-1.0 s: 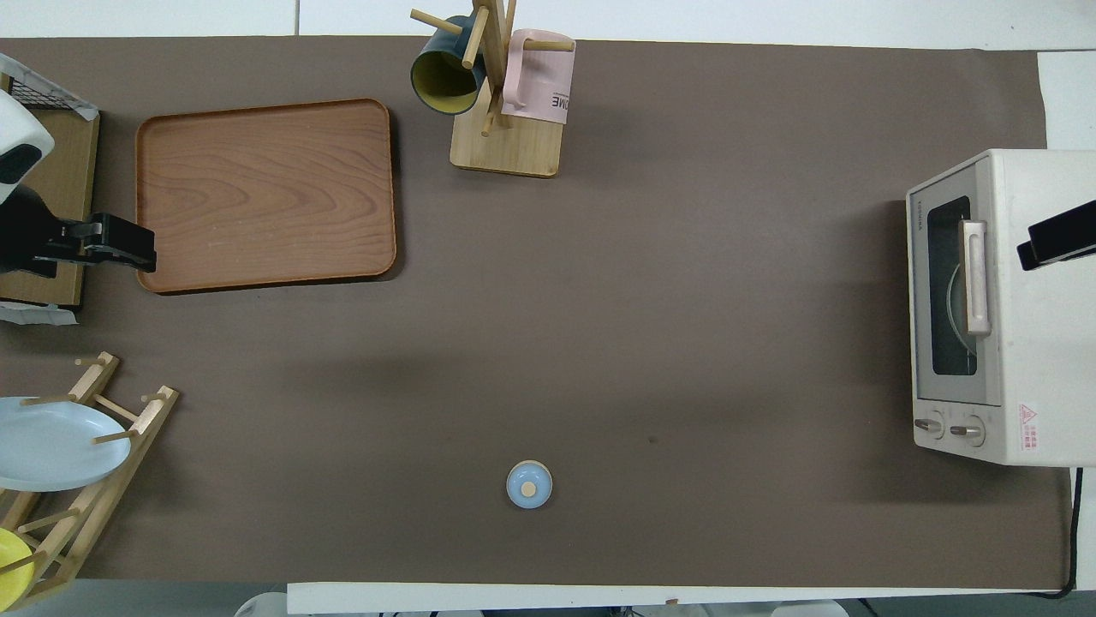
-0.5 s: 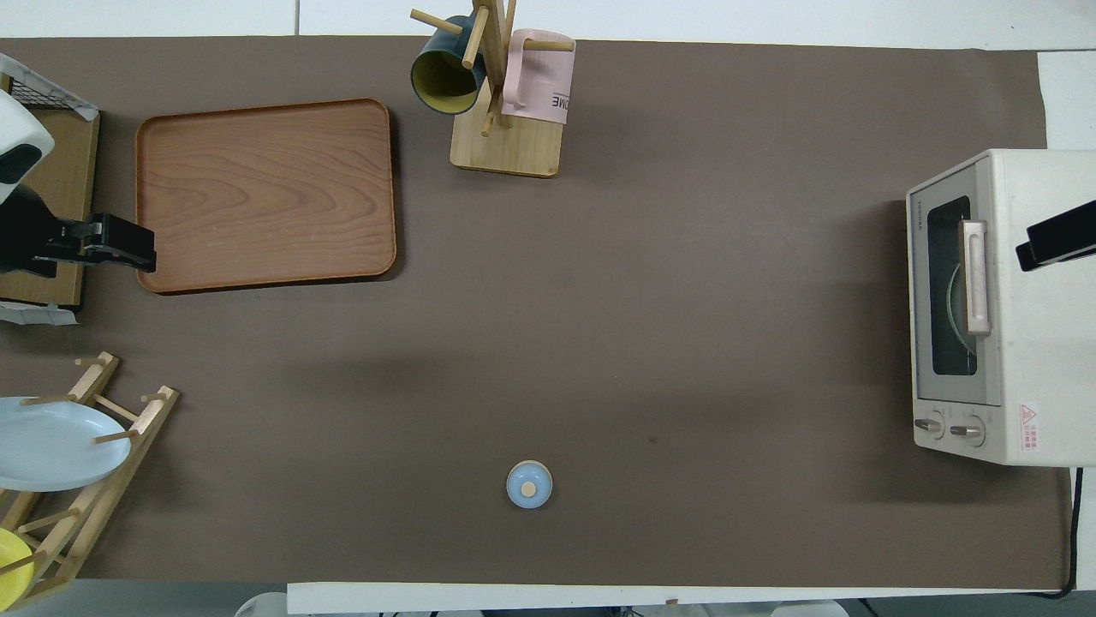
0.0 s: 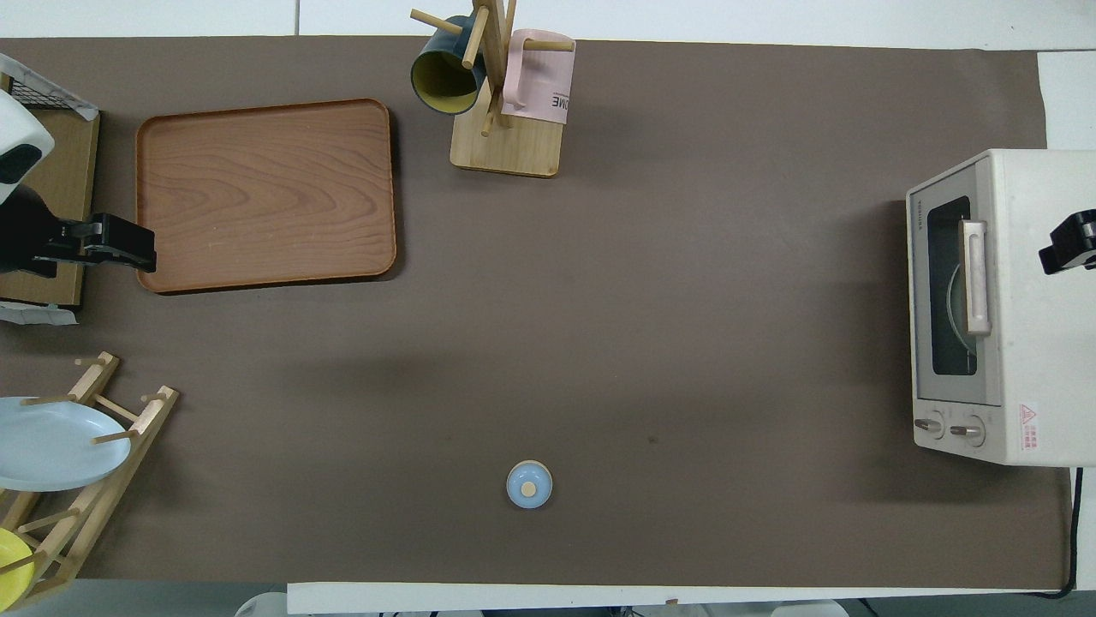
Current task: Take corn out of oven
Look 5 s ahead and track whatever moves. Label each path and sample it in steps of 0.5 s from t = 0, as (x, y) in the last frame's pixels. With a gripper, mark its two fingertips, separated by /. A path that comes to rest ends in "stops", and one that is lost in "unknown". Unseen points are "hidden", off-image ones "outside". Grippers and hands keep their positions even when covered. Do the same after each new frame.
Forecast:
oven door with glass window: (952, 283) (952, 283) (952, 283) (952, 283) (946, 283) (896, 287) (860, 295) stops
light green plate: (1007, 305) (1007, 305) (1007, 305) (1007, 305) hidden (968, 307) (942, 308) (942, 308) (942, 308) hidden hidden
robot's left gripper: (144, 260)/(49, 266) (144, 260)/(49, 266) (144, 260)/(49, 266) (144, 260)/(49, 266) (148, 246)/(54, 253) (134, 234)/(41, 239) stops
robot's right gripper: (1090, 257)/(1050, 262) (1018, 236)/(1017, 236) (994, 249)/(993, 249) (973, 264)/(972, 264) (951, 266)/(950, 266) (849, 258)/(848, 258) (787, 258)/(786, 258) (775, 236)/(749, 242) (890, 266)/(842, 269) (896, 277)/(856, 280) (873, 283)/(866, 285)

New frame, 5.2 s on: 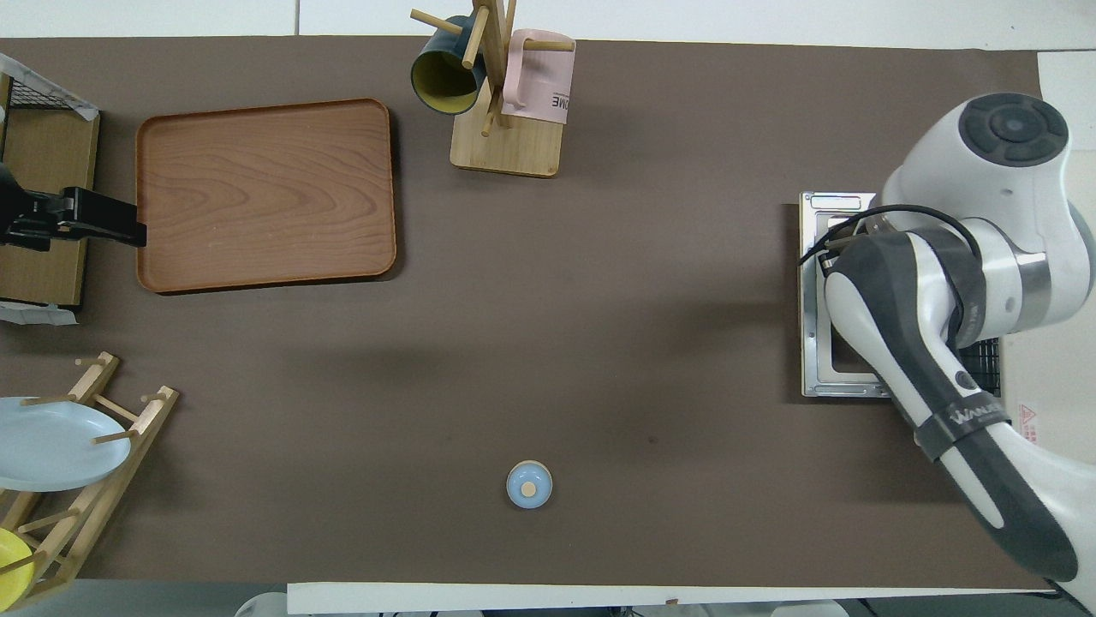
oven door with glass window: (860, 295) (860, 295) (860, 295) (860, 295) (860, 295) (860, 295) (860, 295) hidden hidden (952, 283) (952, 283)
yellow corn cob: hidden hidden (535, 318) (522, 322) (522, 322) (522, 322) (517, 303) (383, 247) (266, 202) stops
robot's left gripper: (134, 234)/(42, 239) (134, 234)/(42, 239) (134, 234)/(42, 239) (129, 233)/(36, 239) (256, 238)/(177, 260) (520, 297)/(463, 330) (529, 296)/(500, 315) (359, 199)/(323, 209) (272, 182)/(209, 186) (126, 234)/(32, 241) (102, 261)/(4, 268)
robot's right gripper: (846, 276)/(843, 277) (616, 289)/(614, 289) (469, 321)/(467, 321) (486, 300)/(451, 294) (689, 242)/(622, 240) (768, 281)/(754, 282) (791, 286)/(790, 287) (816, 277)/(816, 277) (927, 264)/(926, 265) (970, 269)/(949, 277) (1037, 252)/(958, 274)

